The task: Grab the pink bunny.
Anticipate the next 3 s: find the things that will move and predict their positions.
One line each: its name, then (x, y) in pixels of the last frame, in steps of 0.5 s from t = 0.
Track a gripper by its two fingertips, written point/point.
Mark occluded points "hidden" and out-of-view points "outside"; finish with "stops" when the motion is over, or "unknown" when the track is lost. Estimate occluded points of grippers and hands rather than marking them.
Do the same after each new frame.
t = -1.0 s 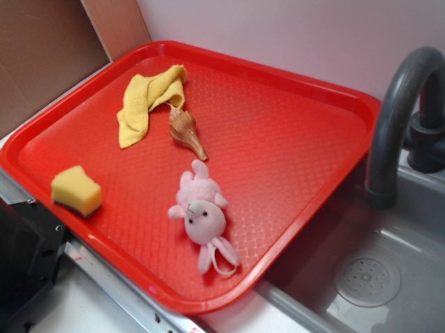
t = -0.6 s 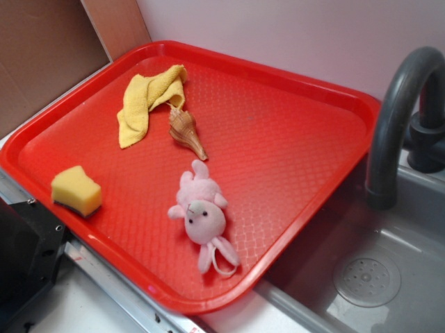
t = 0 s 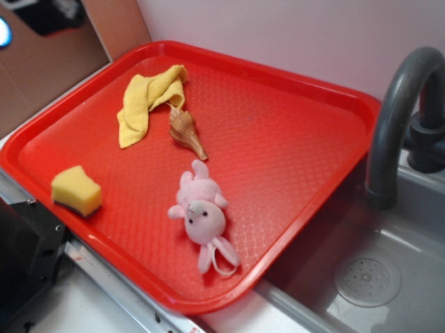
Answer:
pink plush bunny: (202, 213) (202, 213) (202, 213) (199, 215) (187, 207) (149, 158) (91, 76)
robot's right gripper: (14, 49)/(71, 35) (124, 120)/(192, 103) (168, 193)/(233, 184) (183, 226)/(245, 221) (193, 232)/(237, 227) (166, 158)/(198, 152) (74, 12)/(96, 3)

